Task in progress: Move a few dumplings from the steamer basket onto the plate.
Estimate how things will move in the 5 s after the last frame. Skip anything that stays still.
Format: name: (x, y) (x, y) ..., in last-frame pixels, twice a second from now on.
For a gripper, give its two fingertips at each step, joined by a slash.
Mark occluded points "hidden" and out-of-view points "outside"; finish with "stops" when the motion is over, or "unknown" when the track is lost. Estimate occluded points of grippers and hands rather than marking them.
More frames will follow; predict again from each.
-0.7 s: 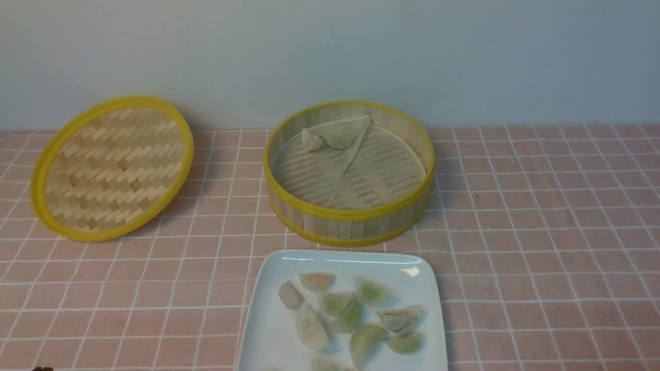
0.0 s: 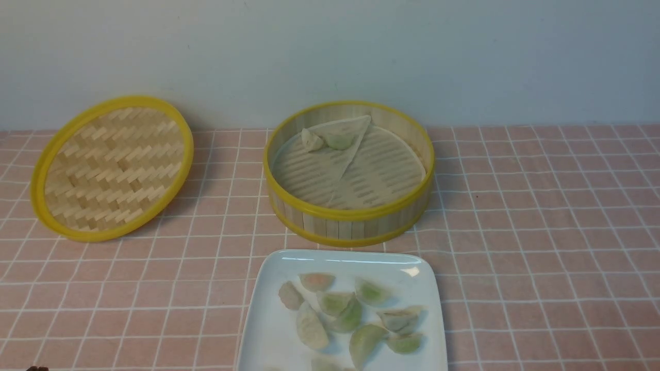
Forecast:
light green dumpling: (339, 139) (339, 139) (339, 139) (339, 139) (339, 139) hidden hidden hidden (326, 99) (318, 290) (323, 309)
robot's left gripper: outside outside (9, 141)/(9, 141) (246, 127)/(246, 127) (318, 101)/(318, 101) (333, 133)/(344, 142) (330, 134)/(345, 146) (326, 102)/(337, 107) (319, 74)/(333, 78) (313, 282)/(326, 289) (315, 253)/(353, 270)

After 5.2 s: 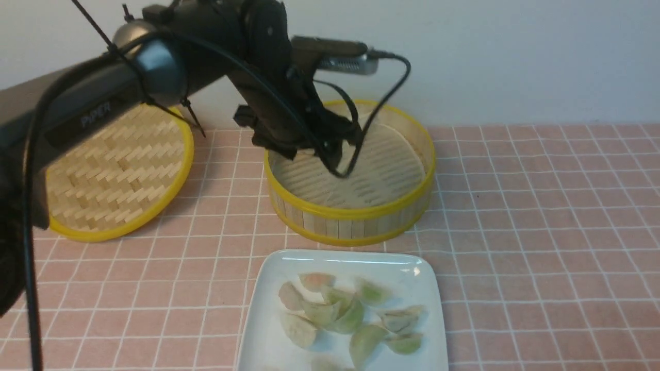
pale white dumpling: hidden hidden hidden hidden (305, 44) hidden hidden (331, 345) stops
robot's left gripper: (300, 159)/(336, 166) (305, 135)/(331, 143) (300, 137)/(325, 148) (303, 139)/(318, 145) (296, 38)/(316, 44) (262, 246)/(284, 256) (321, 333)/(343, 348) (336, 274)/(347, 281) (229, 185)/(229, 185) (99, 162)/(99, 162) (66, 267)/(66, 267)

